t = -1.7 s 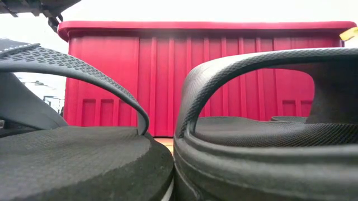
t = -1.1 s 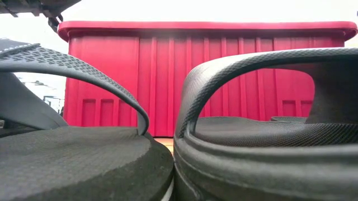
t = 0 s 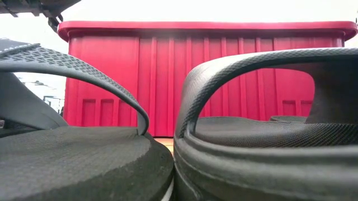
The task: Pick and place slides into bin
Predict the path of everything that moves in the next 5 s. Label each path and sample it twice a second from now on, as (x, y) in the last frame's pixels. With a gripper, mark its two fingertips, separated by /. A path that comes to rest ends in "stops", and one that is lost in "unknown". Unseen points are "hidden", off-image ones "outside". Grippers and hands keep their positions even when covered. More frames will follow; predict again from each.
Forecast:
black slide sandal: hidden (342, 1) (287, 5) (269, 26) hidden hidden hidden hidden hidden hidden hidden
robot's right gripper: outside outside outside (279, 10)/(279, 10) (260, 56)/(260, 56) (259, 76)/(259, 77) (263, 84)/(263, 84) (266, 94)/(266, 94) (271, 100)/(270, 100) (268, 108)/(268, 108) (268, 109)/(267, 112)

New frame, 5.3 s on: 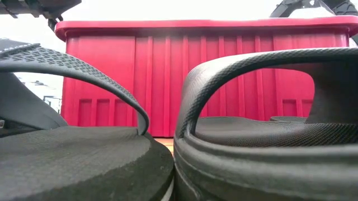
robot's right gripper: (266, 104)/(265, 109) (261, 94)/(259, 98) (228, 94)/(228, 94) (242, 110)/(242, 110) (258, 115)/(258, 115) (227, 106)/(227, 106) (233, 118)/(233, 118) (240, 119)/(240, 119) (232, 116)/(232, 116) (235, 117)/(235, 117) (247, 126)/(247, 126)

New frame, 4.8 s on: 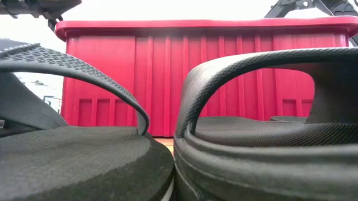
robot's left gripper: outside outside outside outside outside outside (78, 9)/(77, 7) (78, 9)/(77, 7) (78, 10)/(77, 8) (78, 15)/(77, 13) (78, 15)/(77, 13)
robot's right gripper: (245, 125)/(245, 125) (248, 125)/(248, 125) (247, 124)/(247, 124) (219, 77)/(219, 77) outside outside outside outside outside outside outside

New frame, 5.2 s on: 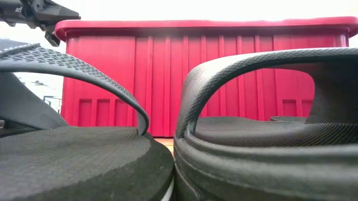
red plastic bin: (206, 77) (206, 77) (206, 77) (206, 77) (206, 77) (206, 77) (206, 77) (206, 77) (206, 77) (216, 75) (220, 74)
robot's right gripper: outside outside outside outside (250, 16)/(250, 16) (234, 64)/(234, 64) (232, 83)/(232, 83) (234, 102)/(234, 102) (239, 99)/(239, 99) (257, 107)/(257, 107) (257, 109)/(256, 110)

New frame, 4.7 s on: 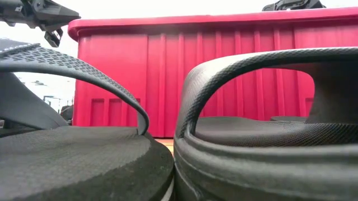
robot's right gripper: (257, 109)/(257, 109) (254, 107)/(254, 110) (239, 87)/(237, 92) (244, 69)/(244, 69) (270, 78)/(270, 78) (264, 79)/(264, 79) (260, 87)/(260, 87) (253, 72)/(253, 72) (280, 54)/(280, 54) (289, 61)/(289, 61) (291, 71)/(291, 71)

